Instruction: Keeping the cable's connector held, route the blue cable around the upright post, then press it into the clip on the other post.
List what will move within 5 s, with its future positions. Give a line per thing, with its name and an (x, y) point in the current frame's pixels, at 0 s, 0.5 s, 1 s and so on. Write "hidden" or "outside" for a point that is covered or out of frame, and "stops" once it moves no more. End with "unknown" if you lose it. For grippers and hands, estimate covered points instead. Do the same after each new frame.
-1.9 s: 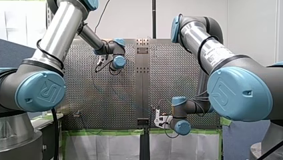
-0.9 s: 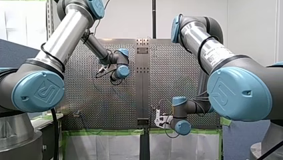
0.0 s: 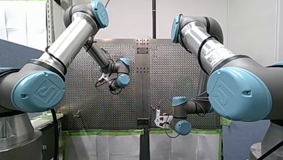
robot's left gripper: (113, 86) (115, 92) (117, 95) (121, 101) (127, 106) (134, 109) (142, 114) (147, 114) (145, 112) stops

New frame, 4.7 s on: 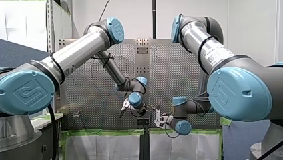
robot's left gripper: (144, 111) (144, 111) (145, 110) (148, 114) (147, 113) (146, 114) (148, 114) (150, 113) (150, 110) (149, 112) (148, 113)
robot's right gripper: (166, 118) (168, 117) (168, 116) (171, 115) (172, 114) (173, 114) (176, 114) (179, 113) (179, 112) stops

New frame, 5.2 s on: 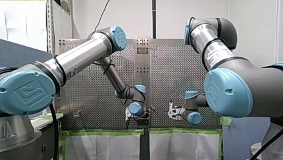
robot's left gripper: (147, 114) (148, 111) (146, 108) (147, 108) (146, 111) (145, 110) (142, 108) (143, 107) (142, 106) (143, 107) (142, 109)
robot's right gripper: (178, 110) (179, 110) (179, 110) (180, 113) (180, 113) (182, 111) (183, 110) (184, 108) stops

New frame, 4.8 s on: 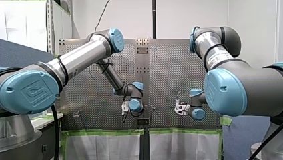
robot's left gripper: (142, 108) (145, 110) (149, 108) (150, 110) (152, 110) (152, 110) (153, 108) (150, 101) (146, 97) (142, 93) (137, 90)

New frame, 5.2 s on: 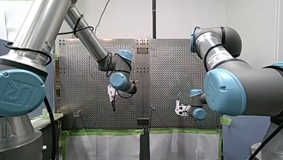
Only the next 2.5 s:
robot's left gripper: (135, 89) (130, 87) (126, 84) stops

